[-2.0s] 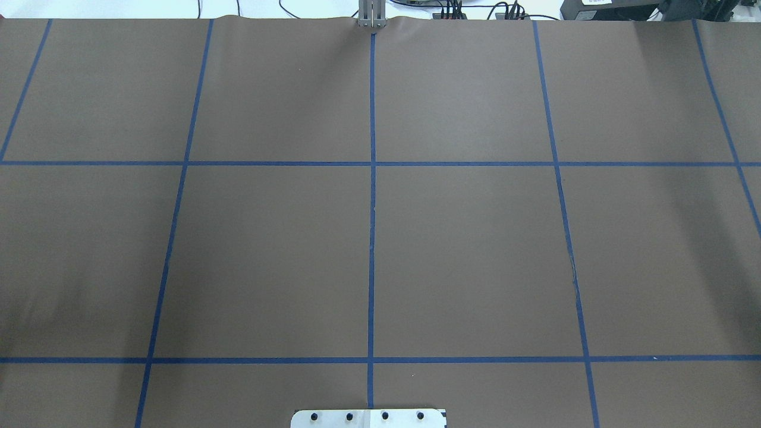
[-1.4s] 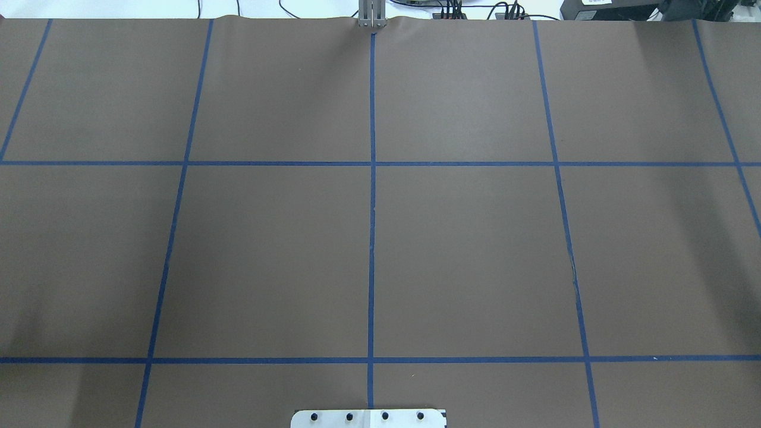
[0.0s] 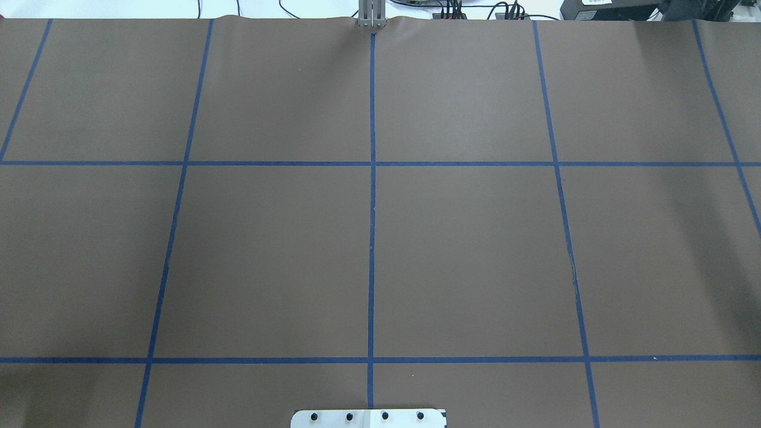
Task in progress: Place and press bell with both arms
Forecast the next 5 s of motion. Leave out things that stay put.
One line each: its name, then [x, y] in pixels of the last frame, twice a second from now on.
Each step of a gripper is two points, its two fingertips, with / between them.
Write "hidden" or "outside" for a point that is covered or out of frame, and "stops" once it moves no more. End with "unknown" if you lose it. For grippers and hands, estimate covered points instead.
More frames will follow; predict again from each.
robot's left gripper: outside outside outside outside outside outside outside outside outside/[34, 190] [100, 140]/[140, 130] [235, 120]/[268, 120]

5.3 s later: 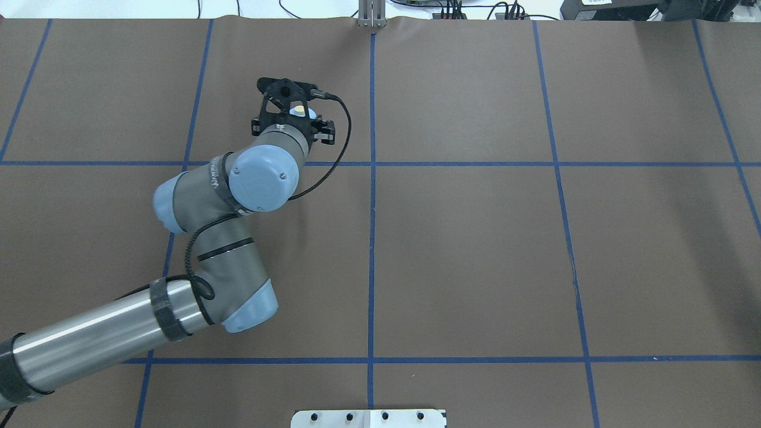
light blue bell: [301, 119] [367, 127] [387, 140] [390, 147] [385, 148] [380, 151] hidden [378, 160] stops
robot's left gripper: [289, 114]/[320, 118] [353, 118]/[381, 125] [377, 134]/[404, 143] [378, 140]/[404, 149] [372, 138]/[398, 148] [368, 138]/[395, 148] [360, 126]/[398, 138] [313, 89]/[353, 102] [217, 48]/[259, 65] [125, 30]/[166, 52] [70, 35]/[111, 59]
robot's right gripper: outside outside outside outside outside outside outside outside [698, 96]/[745, 98] [557, 85]/[602, 93] [461, 118]/[467, 120]

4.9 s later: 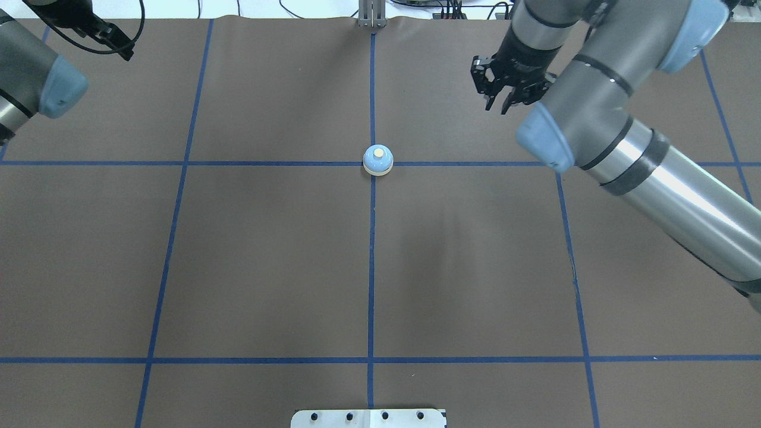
robot's left gripper: [85, 32]/[126, 55] [33, 56]/[73, 80] [5, 82]/[46, 108] [3, 84]/[44, 109] [2, 84]/[43, 109] [2, 84]/[43, 110] [2, 85]/[43, 110] [2, 84]/[43, 109] outside/[3, 109] outside outside
robot's right gripper: [483, 108]/[500, 112] [402, 129]/[402, 129] [385, 135]/[385, 135] [381, 147]/[381, 147] [381, 149]/[381, 149] [381, 153]/[381, 153] [381, 153]/[381, 153] [385, 131]/[385, 131] [492, 127]/[525, 132] [667, 135]/[712, 129] outside

